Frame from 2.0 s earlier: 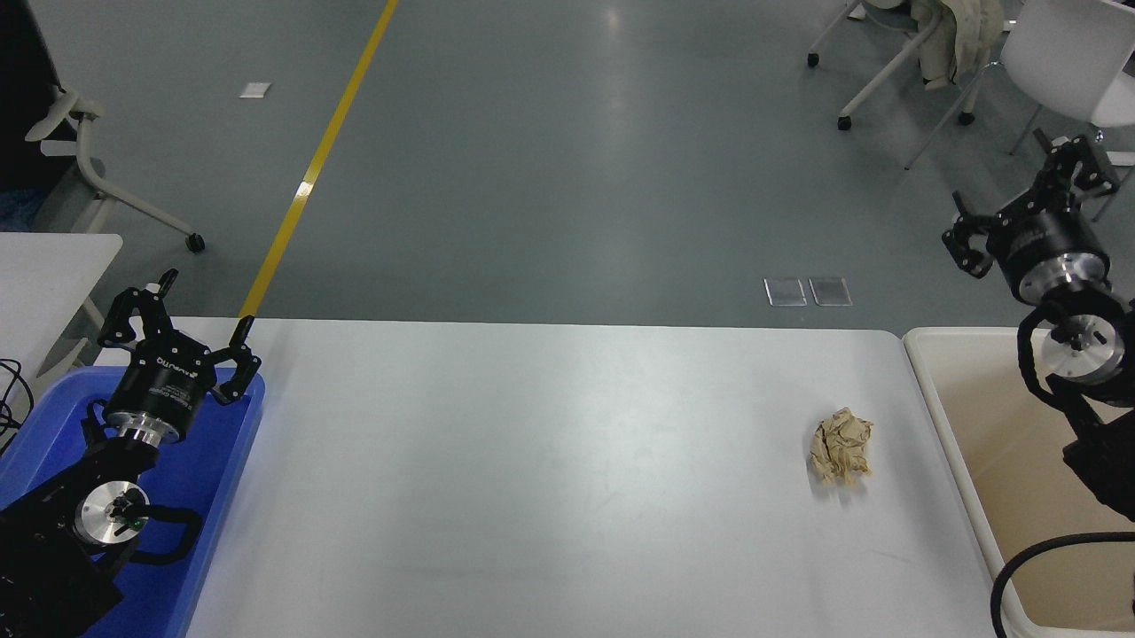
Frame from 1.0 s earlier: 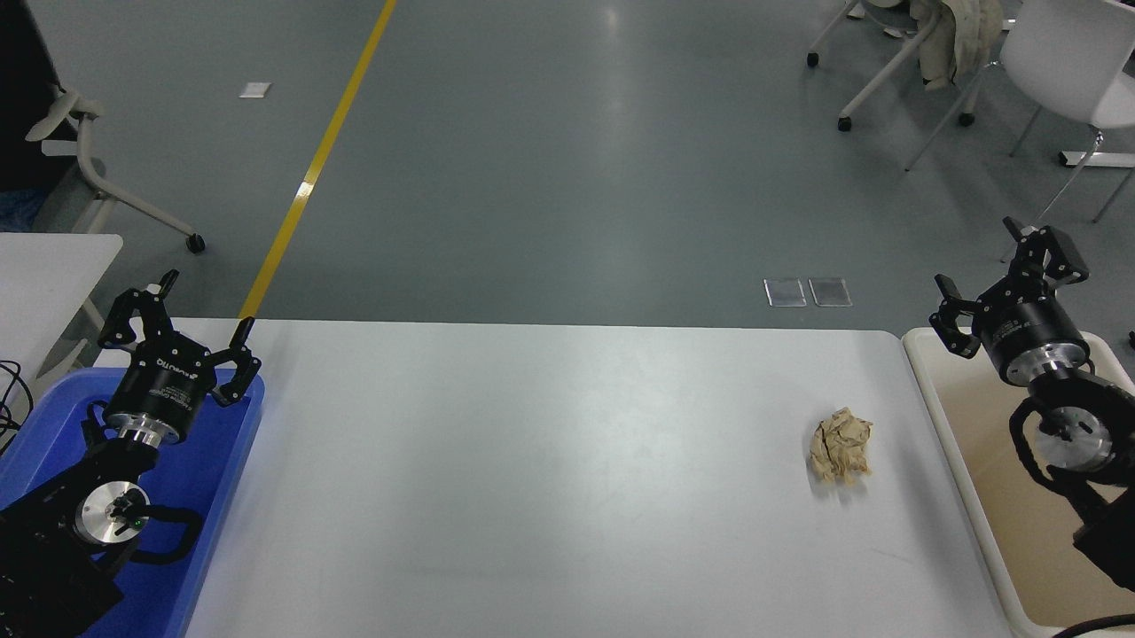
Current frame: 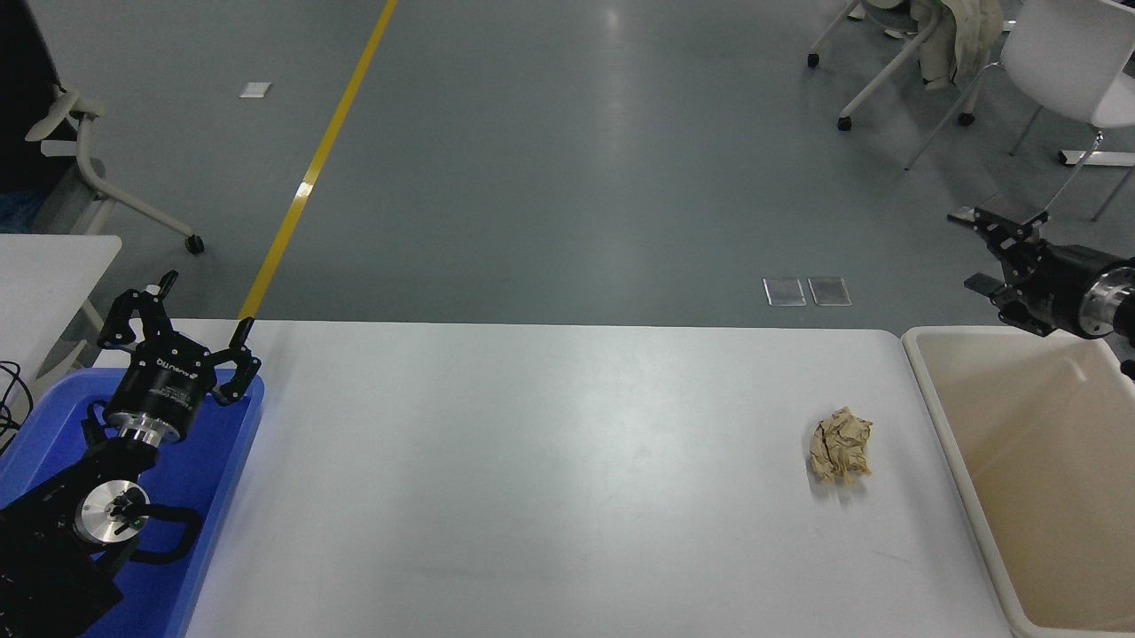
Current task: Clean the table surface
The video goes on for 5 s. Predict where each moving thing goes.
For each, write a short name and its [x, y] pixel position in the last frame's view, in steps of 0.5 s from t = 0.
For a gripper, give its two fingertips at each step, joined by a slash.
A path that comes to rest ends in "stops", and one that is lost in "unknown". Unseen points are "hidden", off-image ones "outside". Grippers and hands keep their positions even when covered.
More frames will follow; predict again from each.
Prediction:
crumpled brown paper ball: [841, 445] [841, 445] [841, 445] [841, 445] [841, 445] [838, 446] [830, 437] [821, 408] [810, 343] [848, 261] [950, 210]
right gripper: [968, 284]/[949, 216] [883, 301]/[892, 277] [823, 392]/[821, 380] [811, 441]/[803, 437] [812, 448]/[804, 446] [809, 449]/[801, 448] [806, 440]/[800, 440] [804, 412]/[801, 412] [795, 341]/[790, 339] [834, 257]/[831, 249] [940, 205]/[937, 195]

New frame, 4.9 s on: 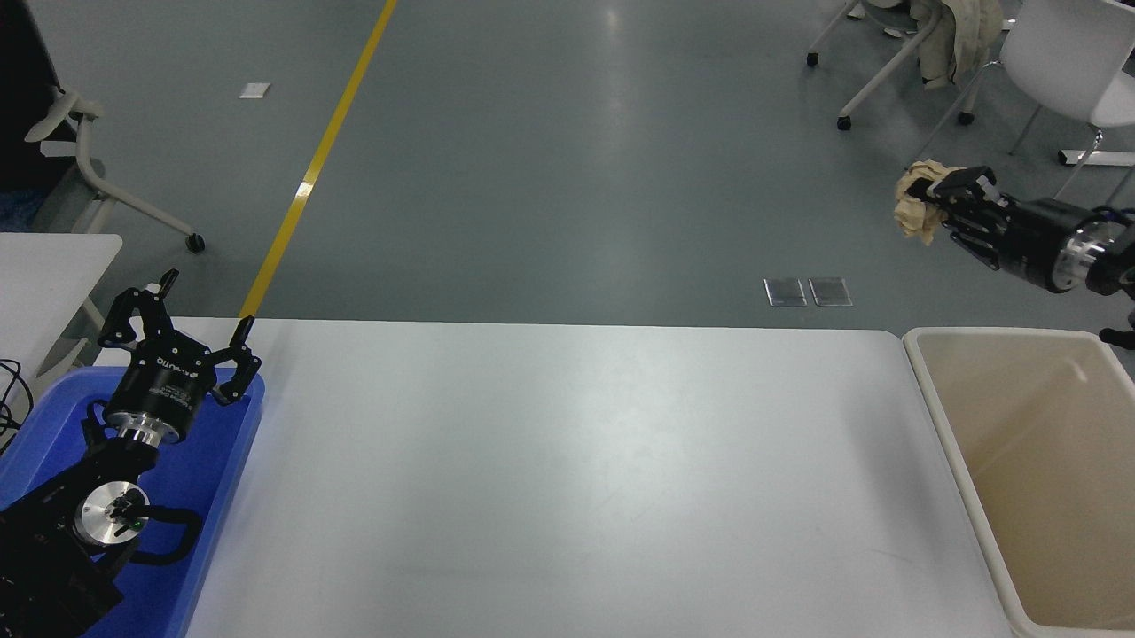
crumpled brown paper ball: [924, 200] [1055, 248] [1126, 335] hidden [1102, 451] [1064, 480] [1060, 482] [1064, 473] hidden hidden hidden
right gripper: [913, 195]/[910, 186] [1048, 244]/[1046, 233] [1121, 326]/[1117, 315] outside [1081, 438]/[1072, 420] [1038, 465]/[1027, 448] [1034, 468]/[1024, 450] [1045, 459]/[1038, 439] [1059, 418]/[1050, 392] outside [1103, 174]/[1133, 151]

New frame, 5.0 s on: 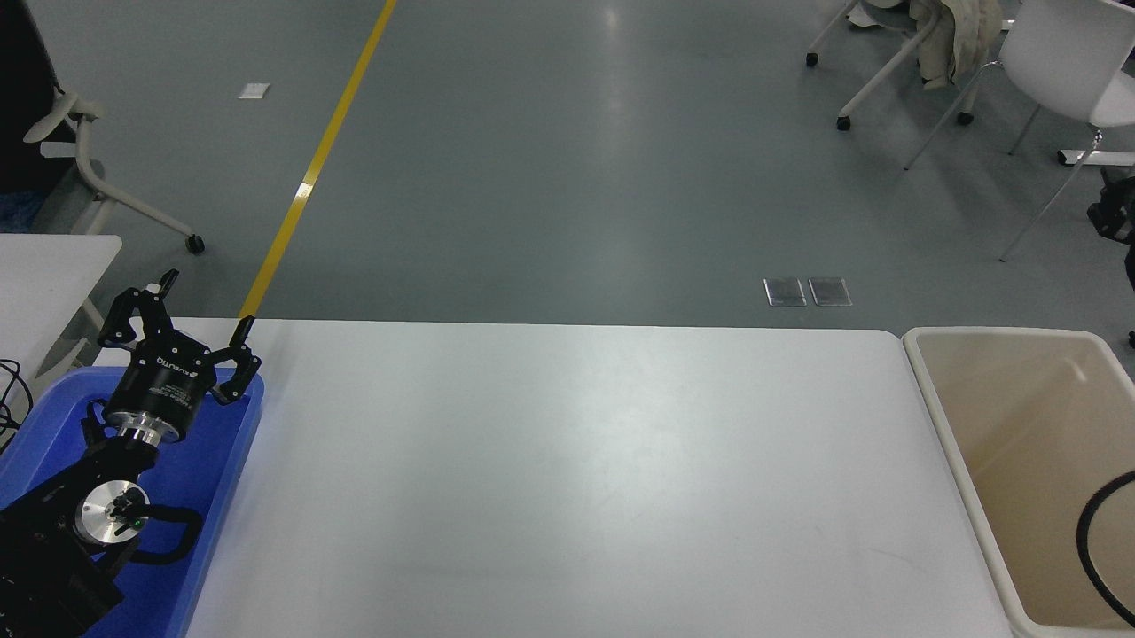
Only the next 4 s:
right gripper: [1103, 174]/[1133, 151] [1053, 110]/[1117, 97] [949, 204]/[1031, 152] [897, 286]/[961, 234] [865, 337]/[917, 284] [864, 321]/[918, 271] [878, 285]/[939, 236] [888, 270]/[950, 223] [890, 268]/[952, 222]

